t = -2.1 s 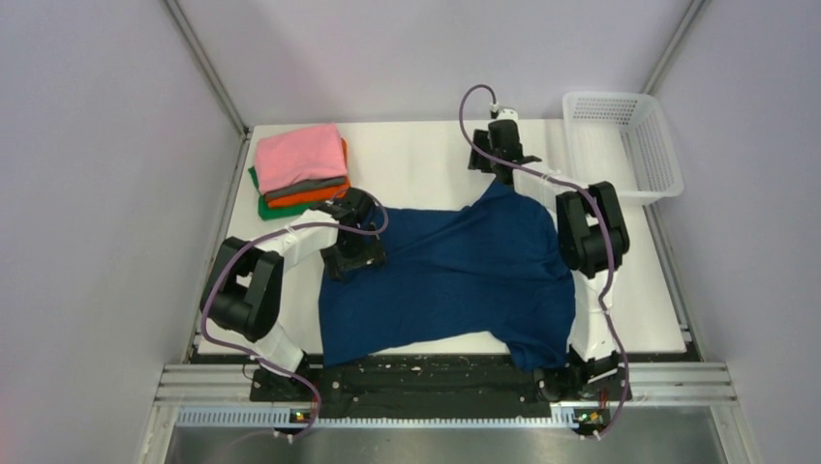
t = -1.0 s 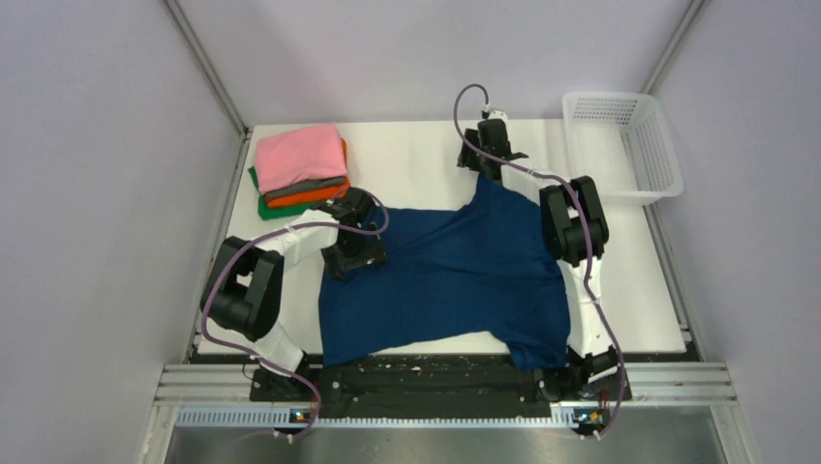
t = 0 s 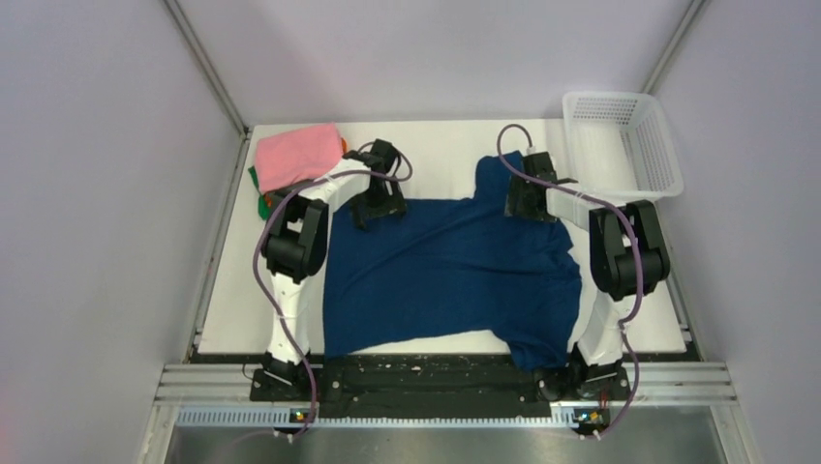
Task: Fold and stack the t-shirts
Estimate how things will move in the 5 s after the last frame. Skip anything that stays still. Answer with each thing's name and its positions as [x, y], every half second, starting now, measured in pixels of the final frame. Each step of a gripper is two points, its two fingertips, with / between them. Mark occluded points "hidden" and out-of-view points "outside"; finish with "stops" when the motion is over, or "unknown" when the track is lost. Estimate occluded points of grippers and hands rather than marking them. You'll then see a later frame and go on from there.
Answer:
navy blue t-shirt: [454, 264] [461, 244] [464, 235] [466, 228] [468, 214] [468, 214] [468, 214] [469, 222] stops
robot's left gripper: [366, 229]/[396, 220] [371, 189]/[399, 177] [382, 197]/[414, 188] [366, 272]/[399, 264] [366, 241]/[398, 232] [336, 263]/[371, 251] [326, 299]/[360, 283] [323, 293]/[357, 277] [317, 295]/[350, 277] [313, 290]/[334, 272] [327, 272]/[338, 262]
robot's right gripper: [514, 214]/[539, 218] [516, 178]/[540, 182] [519, 203]/[545, 207] [500, 283]/[526, 285] [502, 236]/[526, 238] [486, 269]/[507, 267] [499, 287]/[505, 286] [493, 307]/[503, 306] [485, 313]/[513, 312] [491, 328]/[513, 329] [494, 331]/[518, 328]

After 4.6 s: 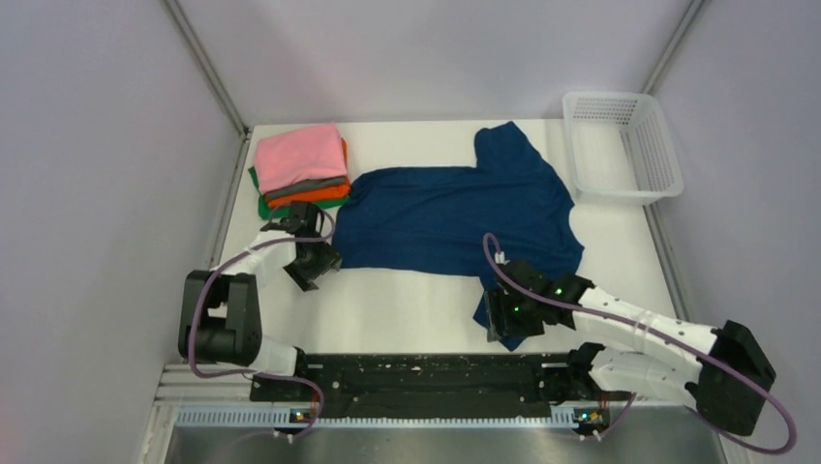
navy blue t-shirt: [470, 223] [470, 223] [470, 223] [470, 223] [470, 223] [470, 222] [468, 228] [465, 237] [462, 266] [465, 257] [469, 244]
robot's left gripper: [316, 285]/[336, 268] [331, 268]/[338, 262] [333, 265]/[340, 259] [324, 270]/[333, 262] [328, 261]/[336, 254] [336, 247]/[336, 247] [331, 271]/[331, 271] [327, 283]/[327, 283] [322, 317]/[322, 317] [333, 267]/[333, 267] [336, 237]/[336, 237]
robot's right gripper: [490, 337]/[513, 334] [492, 328]/[516, 324] [490, 324]/[514, 319] [490, 323]/[513, 318] [490, 323]/[513, 318] [493, 325]/[515, 320] [498, 335]/[517, 330] [512, 355]/[512, 355] [524, 386]/[524, 386] [525, 324]/[525, 324] [541, 269]/[541, 269]

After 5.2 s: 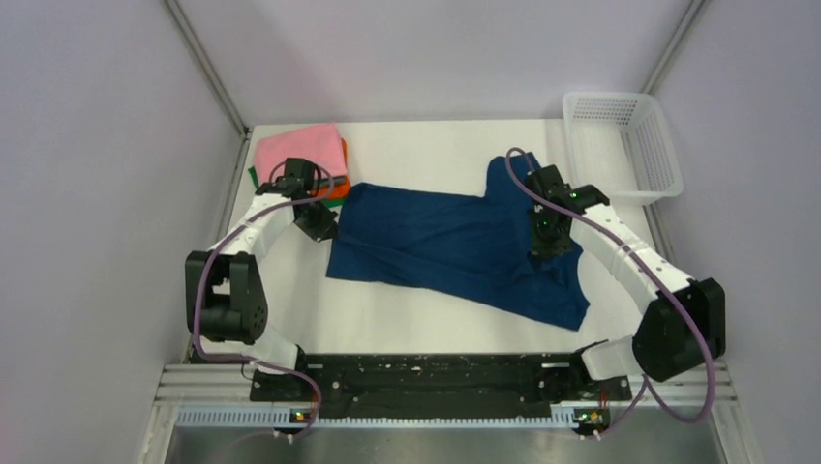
navy blue t-shirt: [470, 240] [468, 237] [468, 237] [468, 233] [467, 243] [458, 274] [457, 279] stops
robot's left gripper: [336, 233]/[336, 233] [324, 235]/[342, 216] [342, 262]/[369, 243] [344, 274]/[370, 256] [341, 285]/[368, 267] [328, 335]/[357, 314] [310, 244]/[341, 225] [317, 229]/[336, 220] [327, 231]/[327, 231] [332, 232]/[332, 232] [334, 235]/[334, 235]
robot's right gripper: [542, 256]/[542, 256] [536, 211]/[555, 210] [492, 249]/[524, 256] [505, 244]/[537, 253] [511, 255]/[544, 261] [508, 296]/[540, 309] [515, 230]/[549, 241] [511, 234]/[547, 242] [508, 218]/[543, 225] [493, 176]/[518, 181] [507, 200]/[509, 200]

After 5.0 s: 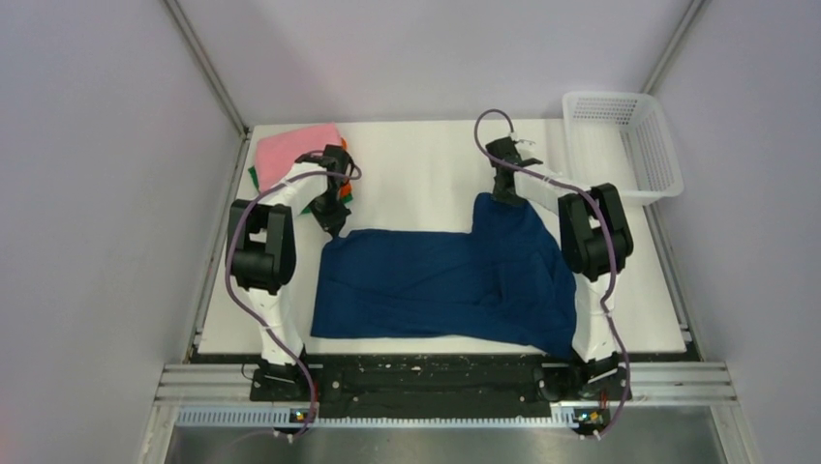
navy blue t-shirt: [455, 282] [455, 284] [453, 293] [449, 301] [448, 301] [448, 301] [448, 301] [448, 300] [444, 280] [429, 237] [427, 227]
robot's left gripper: [334, 235]/[334, 235] [332, 235]/[332, 235] [326, 252]/[326, 252] [310, 284]/[316, 280] [308, 271]/[337, 250] [341, 296]/[369, 279] [339, 297]/[368, 280] [335, 295]/[364, 279] [337, 300]/[367, 285] [374, 310]/[401, 290] [418, 307]/[447, 290]
robot's right gripper: [507, 200]/[509, 200] [527, 199]/[527, 199] [532, 242]/[532, 242] [519, 337]/[544, 340] [496, 288]/[534, 295] [482, 281]/[516, 281] [445, 325]/[474, 316] [476, 300]/[507, 309] [491, 256]/[518, 274] [449, 170]/[477, 175] [409, 169]/[434, 162]

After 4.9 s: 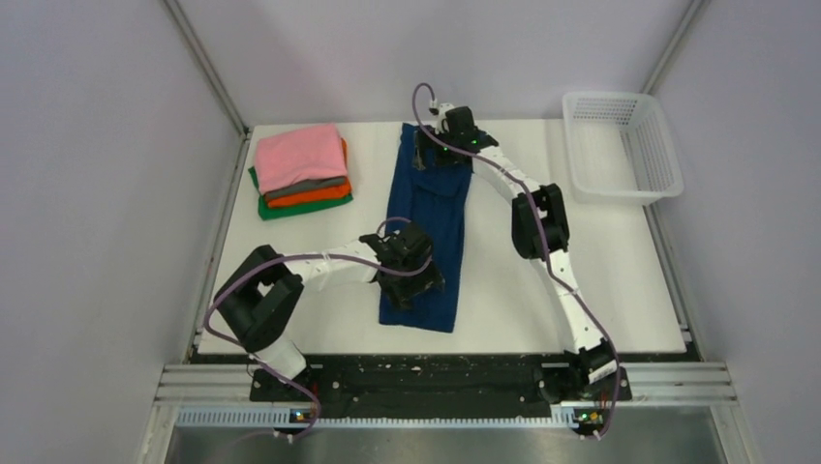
navy blue t-shirt: [427, 227] [428, 226] [428, 226] [428, 226] [427, 229] [426, 236] [424, 247] [425, 245] [426, 224] [426, 216] [425, 213]
robot's left gripper: [413, 307]/[442, 289] [408, 279]/[443, 270] [384, 306]/[407, 305] [397, 316]/[403, 316] [395, 321]/[395, 321] [387, 326]/[387, 326] [375, 349]/[375, 349] [383, 329]/[383, 329] [388, 248]/[388, 248] [381, 221]/[381, 221] [374, 216]/[402, 206]
robot's right gripper: [413, 165]/[438, 160] [422, 141]/[452, 131] [468, 271]/[498, 271] [450, 314]/[473, 316] [445, 328]/[452, 329] [457, 334]/[457, 334] [461, 352]/[461, 352] [459, 343]/[459, 343] [455, 261]/[455, 261] [459, 233]/[459, 233] [447, 215]/[465, 223]

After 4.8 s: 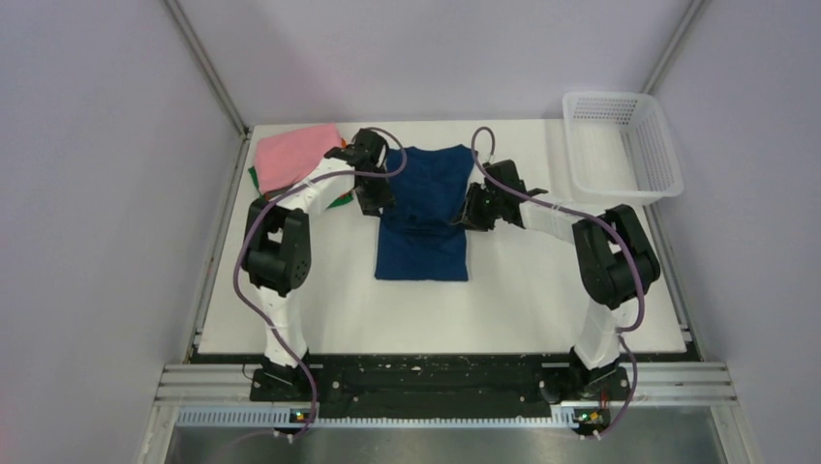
navy blue t-shirt: [425, 213] [425, 213] [425, 213] [425, 213] [425, 213] [425, 213] [426, 226] [425, 269] [427, 258] [430, 253] [430, 245]
robot's left gripper: [380, 214]/[392, 210] [358, 226]/[391, 215] [341, 285]/[374, 271] [345, 286]/[376, 271] [367, 283]/[385, 274] [386, 276]/[386, 276] [379, 296]/[379, 296] [372, 317]/[372, 317] [378, 234]/[378, 234] [388, 214]/[388, 214] [378, 205]/[398, 196]
robot's right gripper: [453, 222]/[460, 225] [447, 227]/[473, 233] [410, 241]/[436, 239] [415, 191]/[443, 193] [464, 264]/[492, 270] [462, 274]/[475, 278] [466, 293]/[466, 293] [463, 333]/[463, 333] [476, 263]/[476, 263] [482, 238]/[482, 238] [473, 214]/[480, 217]

